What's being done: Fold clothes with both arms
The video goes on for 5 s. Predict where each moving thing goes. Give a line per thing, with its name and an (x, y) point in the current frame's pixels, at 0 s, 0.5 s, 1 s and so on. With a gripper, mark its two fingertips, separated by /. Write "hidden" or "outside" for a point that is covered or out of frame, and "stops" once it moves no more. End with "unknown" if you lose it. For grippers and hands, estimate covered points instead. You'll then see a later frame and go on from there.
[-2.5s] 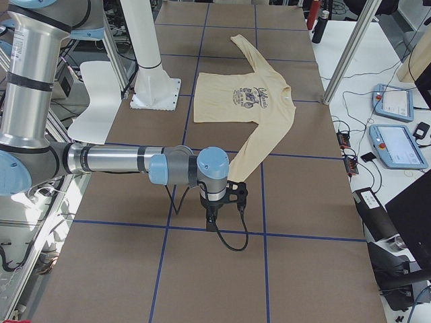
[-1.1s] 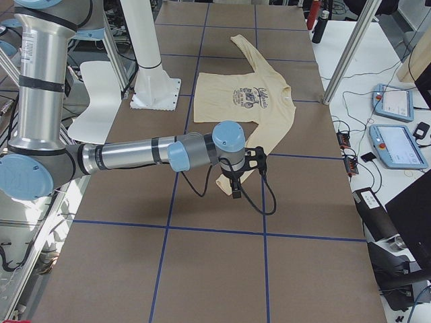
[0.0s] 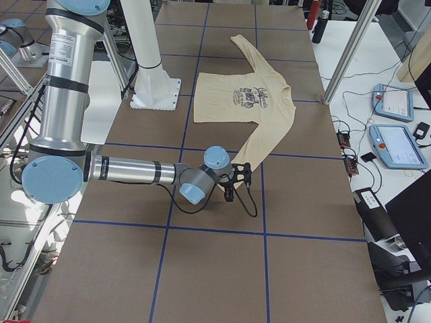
pale yellow long-sleeved shirt: (249, 105) (249, 105) (249, 105) (249, 105) (250, 104) (250, 103) (249, 100) (248, 98) stops
robot's right gripper: (232, 179)/(232, 197) (228, 185)/(228, 198) (228, 187)/(229, 195) (229, 189)/(229, 189) (241, 164)/(241, 164) (259, 120)/(259, 120) (264, 85)/(264, 85) (268, 65)/(268, 65) (268, 56)/(268, 57) (269, 43)/(267, 47) (271, 38)/(267, 48)

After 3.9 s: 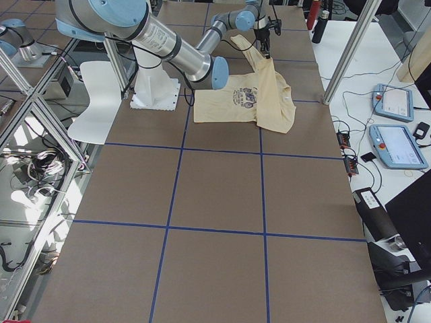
robot's left gripper: outside outside outside outside/(250, 3) (249, 10)/(242, 15) (240, 22)/(233, 27) (237, 28)/(230, 34) (236, 34)/(229, 38) (234, 37)/(230, 39) (233, 38)/(233, 38) (241, 41)/(241, 41)
robot's right gripper: (268, 58)/(268, 58) (268, 48)/(267, 50) (271, 36)/(267, 45) (270, 53)/(268, 62) (265, 80)/(265, 92) (256, 108)/(259, 122) (251, 119)/(255, 134) stops

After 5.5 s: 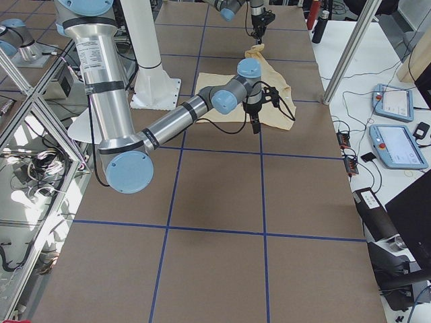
robot's left gripper: (259, 45)/(259, 45) (265, 51)/(265, 51) (262, 74)/(262, 74) (259, 96)/(259, 96) (261, 95)/(261, 101) (253, 83)/(250, 91) (237, 66)/(232, 72) (218, 62)/(213, 68) (205, 68)/(203, 74) (202, 72)/(201, 76) (201, 74)/(200, 77)
robot's right gripper: (252, 117)/(256, 133) (252, 117)/(256, 132) (252, 116)/(256, 131) (252, 116)/(256, 131) (252, 115)/(256, 131) (246, 106)/(247, 122) (222, 101)/(221, 115) (200, 102)/(198, 115) stops

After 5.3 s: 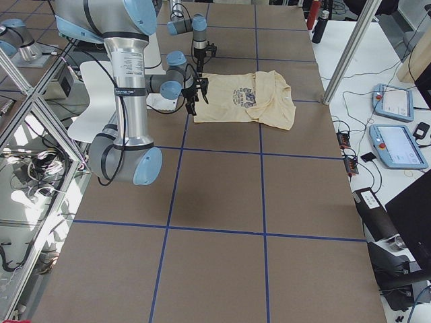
pale yellow long-sleeved shirt: (245, 99) (245, 99) (245, 99) (245, 99) (245, 99) (245, 99) (244, 98) (241, 96) (226, 91) (235, 95) (242, 98)
robot's left gripper: (201, 74)/(200, 77) (200, 75)/(200, 76) (200, 76)/(200, 76) (200, 76)/(200, 76) (200, 76)/(200, 76) (200, 76)/(200, 76) (200, 75)/(200, 75) (193, 62)/(193, 62) (185, 46)/(185, 46) (214, 55)/(213, 56) (244, 47)/(244, 48)
robot's right gripper: (197, 102)/(195, 115) (198, 105)/(195, 117) (199, 109)/(196, 121) (198, 115)/(197, 122) (198, 116)/(197, 123) (199, 117)/(198, 123) (199, 117)/(199, 117) (188, 105)/(188, 106) (180, 94)/(179, 95) (207, 97)/(207, 98) (242, 91)/(242, 92)

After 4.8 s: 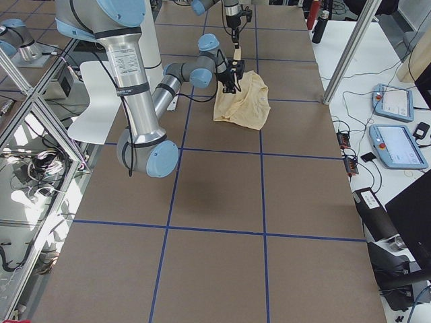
pale yellow long-sleeved shirt: (241, 98) (243, 99) (245, 99) (244, 100) (244, 100) (244, 100) (244, 100) (248, 94) (251, 89) (254, 83) (258, 80)
robot's left gripper: (237, 49)/(237, 49) (254, 53)/(254, 53) (264, 68)/(264, 69) (265, 69)/(264, 71) (255, 60)/(251, 66) (237, 67)/(233, 72) (231, 72)/(227, 77) (227, 76)/(227, 77) (234, 70)/(234, 70) (263, 61)/(263, 61) (288, 57)/(288, 57)
robot's right gripper: (234, 93)/(234, 93) (256, 96)/(256, 96) (266, 110)/(266, 111) (270, 112)/(269, 118) (269, 105)/(267, 118) stops

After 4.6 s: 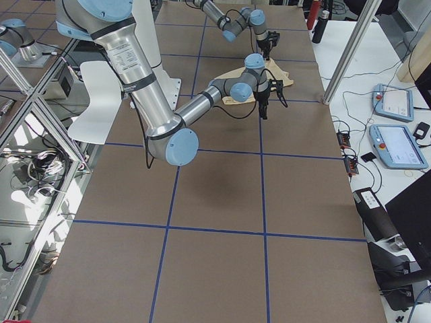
pale yellow long-sleeved shirt: (255, 82) (258, 80) (262, 78) (265, 76) (265, 76) (265, 76) (265, 76) (265, 76) (263, 78) (254, 86) (247, 92)
robot's left gripper: (267, 60)/(267, 61) (289, 56)/(289, 57) (288, 49)/(284, 56) (282, 46)/(276, 54) stops
robot's right gripper: (266, 106)/(265, 119) (266, 105)/(265, 118) (266, 96)/(263, 108) (264, 84)/(260, 94) (260, 85)/(258, 91) (258, 87)/(256, 92) (257, 88)/(255, 93) (256, 90)/(255, 91) (251, 91)/(251, 91) (234, 103)/(234, 103) (231, 100)/(230, 105)

